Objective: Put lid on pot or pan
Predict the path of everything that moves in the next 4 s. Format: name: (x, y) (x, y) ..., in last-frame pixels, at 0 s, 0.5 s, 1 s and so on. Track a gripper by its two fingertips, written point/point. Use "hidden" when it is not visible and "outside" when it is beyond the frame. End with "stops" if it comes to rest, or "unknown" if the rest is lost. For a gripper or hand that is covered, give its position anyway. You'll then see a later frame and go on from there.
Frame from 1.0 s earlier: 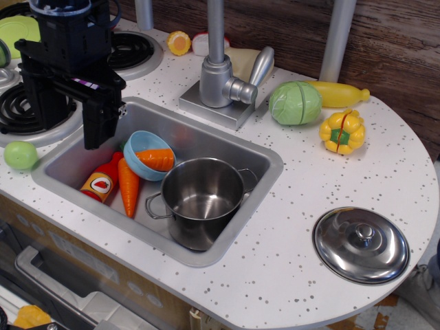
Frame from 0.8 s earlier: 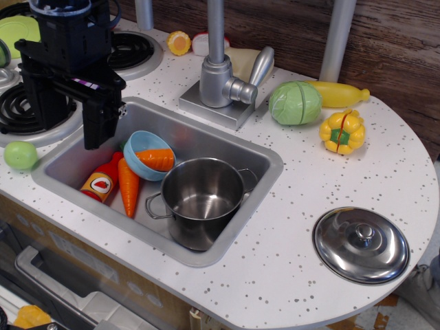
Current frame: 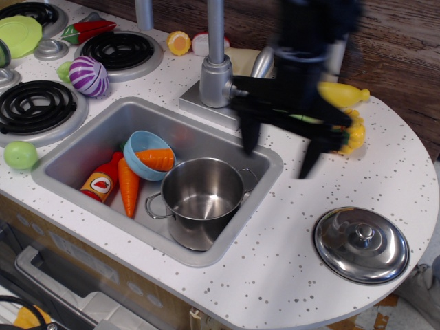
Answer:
steel pot lid: (361, 245) (361, 245) (361, 245) (361, 245) (361, 245) (354, 242) (311, 219) (227, 183) (205, 179)
black robot gripper: (248, 155)/(302, 178) (313, 189)/(366, 213) (343, 217)/(395, 243) (337, 218)/(385, 242) (331, 227)/(377, 252) (342, 234)/(366, 245) (303, 211)/(321, 218) (221, 176)/(234, 181) (198, 173)/(209, 178)

